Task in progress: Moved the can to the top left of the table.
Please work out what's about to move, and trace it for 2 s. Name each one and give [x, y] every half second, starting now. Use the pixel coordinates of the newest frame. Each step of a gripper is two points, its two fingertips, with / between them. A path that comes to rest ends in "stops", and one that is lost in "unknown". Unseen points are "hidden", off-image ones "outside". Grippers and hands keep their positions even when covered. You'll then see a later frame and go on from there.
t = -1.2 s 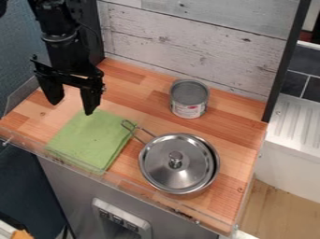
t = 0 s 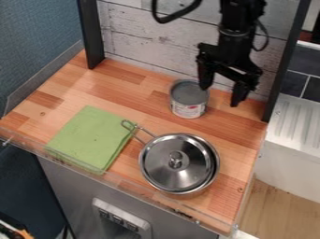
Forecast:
small tin can: [189, 99] [188, 99] [167, 93] [141, 86] [126, 82]
black robot gripper: [205, 89]/[234, 106] [211, 100]/[240, 117] [189, 102]/[216, 116] [159, 100]/[186, 113] [142, 99]/[167, 111]

